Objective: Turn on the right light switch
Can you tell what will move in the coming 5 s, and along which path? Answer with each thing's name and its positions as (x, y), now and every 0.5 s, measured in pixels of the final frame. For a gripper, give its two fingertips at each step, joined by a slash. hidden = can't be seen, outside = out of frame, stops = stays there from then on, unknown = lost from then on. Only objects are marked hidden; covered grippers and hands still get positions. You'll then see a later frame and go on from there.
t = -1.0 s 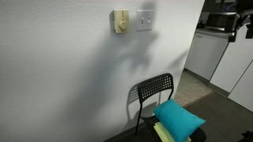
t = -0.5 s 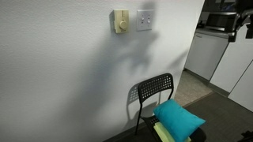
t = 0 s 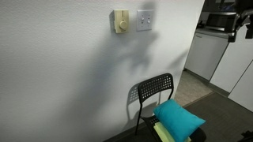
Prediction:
gripper: (248, 39)/(232, 42) (240, 41)/(226, 45) (223, 36)/(211, 42) (203, 33)/(195, 40) (203, 33)/(194, 40) (193, 32)/(187, 38) (172, 36)/(171, 43) (165, 36)/(167, 44) (160, 32)/(163, 41) (151, 27)/(158, 36) (147, 29)/(155, 38)

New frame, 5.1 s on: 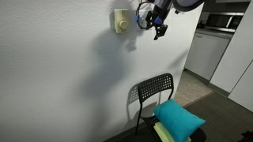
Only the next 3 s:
gripper: (147, 30)/(155, 39) (149, 26)/(155, 36) (148, 26)/(154, 37) (149, 21)/(155, 32) (149, 21)/(156, 32) (151, 21)/(157, 32) (158, 22)/(163, 32)

